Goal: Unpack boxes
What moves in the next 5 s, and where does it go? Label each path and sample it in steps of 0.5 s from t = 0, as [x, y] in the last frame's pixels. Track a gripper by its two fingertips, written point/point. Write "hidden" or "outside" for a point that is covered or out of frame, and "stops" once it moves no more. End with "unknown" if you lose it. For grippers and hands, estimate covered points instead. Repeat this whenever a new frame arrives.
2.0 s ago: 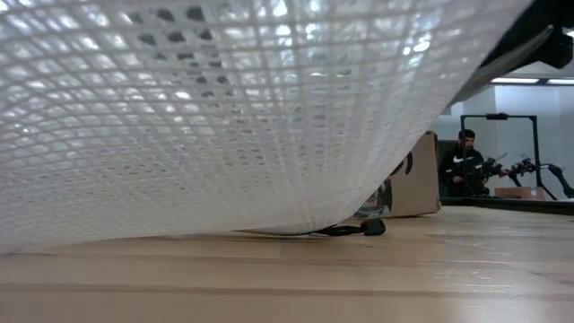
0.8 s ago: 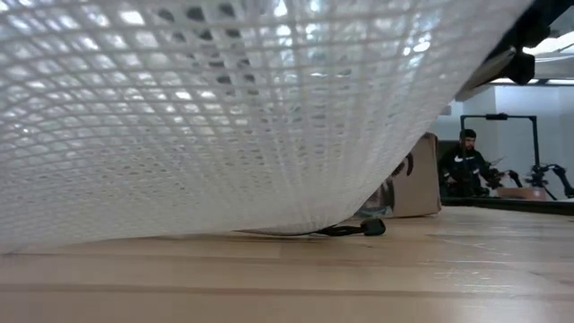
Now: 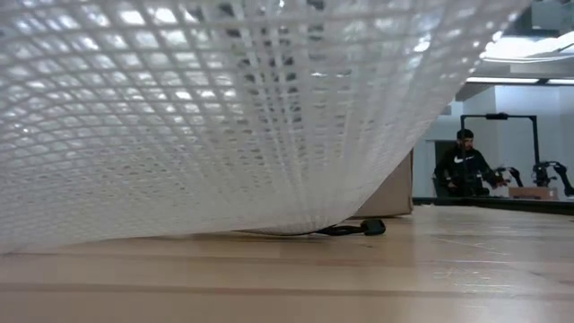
cardboard box: [337, 176] [337, 176] [337, 176] [337, 176] [337, 176] [337, 167] [330, 160] [327, 156] [349, 163] [368, 172] [370, 174]
gray utility knife: hidden [513, 119] [532, 154] [551, 189] [570, 223] stops
right gripper: [381, 73]/[400, 80] [519, 102]/[535, 110] [469, 108]/[486, 115] [419, 114]/[437, 121] [370, 119]/[387, 126] [355, 118]/[375, 124] [342, 115]/[362, 121] [340, 111]/[360, 117] [360, 113]/[379, 119] [378, 117]/[396, 122] [378, 119]/[396, 125]

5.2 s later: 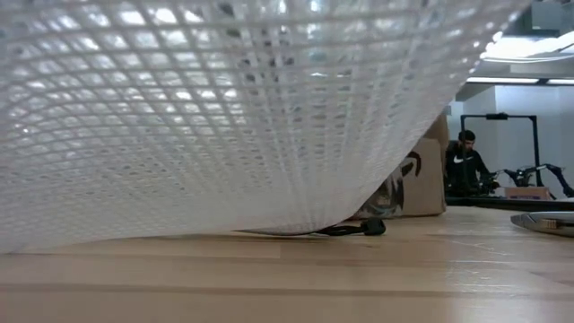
cardboard box: [370, 175] [364, 175] [349, 175] [343, 175] [343, 175] [346, 175] [350, 175] [347, 175] [337, 175] [321, 175] [317, 175]
right gripper: [378, 121]/[396, 127] [375, 126]/[393, 131] [356, 126]/[374, 131] [350, 126]/[368, 130] [350, 126]/[368, 130] [357, 127]/[373, 132] [368, 129]/[381, 134] [366, 130]/[380, 135] [358, 133]/[372, 137] [345, 135]/[359, 140] [323, 124]/[337, 128]

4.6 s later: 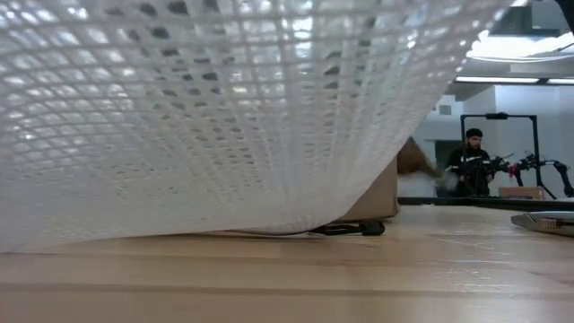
cardboard box: [317, 175] [317, 175] [342, 174] [366, 172] [384, 171] [387, 171] [392, 172] [404, 172] [416, 172] stops
right gripper: [343, 135]/[356, 140] [318, 121]/[332, 126] [309, 124]/[322, 128] [299, 126]/[313, 130] [295, 128]/[308, 132] [297, 128]/[310, 133] [302, 128]/[316, 133] [316, 127]/[330, 132] [330, 127]/[343, 131] [341, 124]/[355, 129] [353, 123]/[367, 128]

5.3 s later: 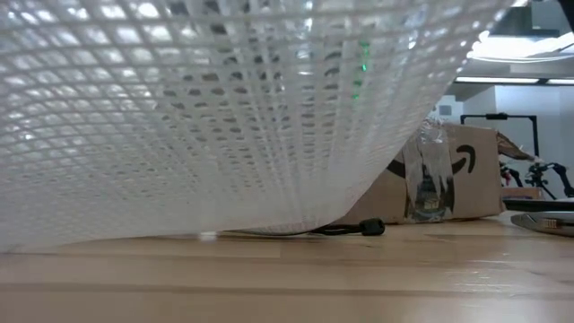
cardboard box: [418, 172] [411, 173] [413, 171] [416, 168] [391, 167] [360, 166] [329, 165] [370, 170] [370, 170] [373, 170] [361, 170]
right gripper: [359, 126]/[372, 130] [353, 129]/[367, 134] [362, 124]/[375, 129] [370, 119]/[383, 124] [368, 119]/[381, 124] [363, 120]/[377, 125] [359, 121]/[372, 126] [383, 127]/[396, 131] [387, 127]/[401, 131] [404, 132]/[418, 136] [413, 137]/[427, 141]

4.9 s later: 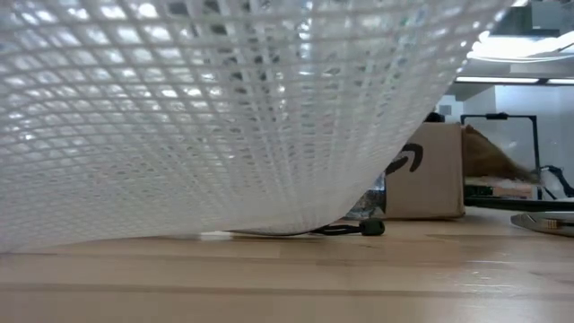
cardboard box: [375, 170] [314, 169] [302, 168] [302, 168] [293, 169] [286, 170] [291, 171] [296, 172] [294, 173] [293, 174] [300, 174]
right gripper: [418, 137]/[431, 141] [346, 137]/[359, 142] [328, 129]/[341, 133] [324, 127]/[337, 131] [326, 131]/[339, 135] [326, 133]/[339, 137] [327, 131]/[341, 135] [337, 131]/[351, 135] [333, 132]/[347, 136] [330, 132]/[343, 137] [335, 133]/[349, 138]

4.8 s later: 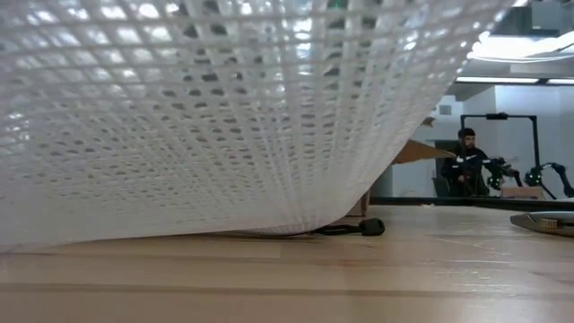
cardboard box: [291, 174] [313, 174] [335, 174] [350, 174] [363, 173] [365, 173] [375, 173] [378, 174] [363, 175] [357, 176] [357, 176]
right gripper: [327, 133]/[341, 137] [347, 134]/[361, 139] [367, 135]/[380, 140] [392, 131]/[407, 135] [405, 125]/[421, 129] [373, 113]/[389, 118] [357, 119]/[372, 124] [341, 128]/[356, 132] [333, 131]/[348, 135] [336, 108]/[351, 112] [343, 94]/[359, 99]

